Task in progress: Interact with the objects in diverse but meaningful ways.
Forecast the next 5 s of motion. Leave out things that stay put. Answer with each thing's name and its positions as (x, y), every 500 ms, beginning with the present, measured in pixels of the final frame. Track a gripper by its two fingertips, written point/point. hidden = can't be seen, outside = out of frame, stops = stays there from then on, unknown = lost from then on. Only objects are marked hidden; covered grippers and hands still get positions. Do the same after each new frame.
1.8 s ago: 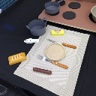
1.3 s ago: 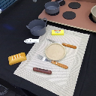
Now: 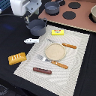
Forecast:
white toy fish: (32, 41) (32, 41) (32, 41) (32, 41) (32, 41) (32, 41) (31, 43) (32, 44) (36, 42) (42, 43) (49, 45)
gripper: (30, 15)/(33, 13) (28, 23)/(30, 20) (27, 29)/(29, 26) (29, 33)/(30, 29) (29, 36)/(29, 33) (28, 40)/(29, 37) (29, 43)/(30, 40) (29, 45)/(30, 41) (32, 43)/(33, 39) (39, 39)/(40, 36) (46, 44)/(46, 41)

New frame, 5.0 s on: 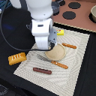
white toy fish: (49, 45) hidden hidden (57, 52) stops
brown toy sausage: (42, 71) (42, 71) (42, 71) (42, 71) (42, 71) (42, 71) (42, 71) (42, 71) (42, 73) (49, 69) (59, 62)
gripper: (46, 44)/(46, 41) (52, 50)/(53, 46) (56, 52)/(56, 48) (58, 50)/(58, 46) (52, 56)/(54, 52) (42, 64)/(45, 60) (38, 68)/(41, 64) (37, 70)/(40, 66) (36, 72)/(38, 68) (37, 72)/(39, 68) (53, 61)/(54, 56)

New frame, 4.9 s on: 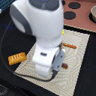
brown toy sausage: (58, 64) (64, 52) (70, 40) (74, 31) (71, 32) (67, 32) (66, 34) (66, 36) stops
gripper: (50, 64)/(52, 59) (63, 49)/(64, 44) (70, 38)/(69, 34) (72, 30)/(71, 27) (69, 30)/(68, 27) (64, 32)/(63, 29) (64, 33)/(63, 30) (65, 31)/(64, 28) (62, 31)/(61, 28) (61, 30)/(60, 27) (62, 28)/(61, 25)

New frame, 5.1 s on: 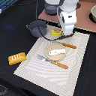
yellow butter box: (58, 32) (58, 32) (57, 32) (57, 32) (58, 32) (58, 31) (60, 28) (59, 31) (51, 40) (46, 47) hidden
gripper: (61, 29)/(60, 26) (61, 29)/(60, 26) (59, 29)/(58, 26) (58, 29)/(58, 26) (59, 30)/(58, 27) (62, 30)/(62, 26) (67, 22)/(66, 19) (62, 30)/(62, 27) (54, 41)/(54, 37) (44, 52)/(45, 48) (35, 65)/(38, 61)

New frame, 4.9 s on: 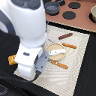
gripper: (37, 63)/(39, 58) (33, 71)/(35, 66) (31, 71)/(34, 67) (29, 69)/(32, 64) (25, 63)/(28, 58) (22, 56)/(24, 52) (22, 53)/(23, 49) (21, 53)/(20, 49) (18, 54)/(17, 51) (18, 54)/(17, 51) (19, 55)/(17, 52)

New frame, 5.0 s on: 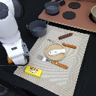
orange toy bread loaf: (16, 57) (19, 57) (27, 45) (34, 40) (34, 44) (34, 46) (35, 47) stops
gripper: (19, 55)/(17, 52) (21, 54)/(20, 51) (32, 42)/(29, 39) (39, 36)/(35, 33) (38, 40)/(34, 38) (38, 42)/(34, 40) (43, 37)/(39, 35) (52, 32)/(48, 31) (58, 32)/(54, 30) (60, 31)/(57, 29) (66, 28)/(63, 26)

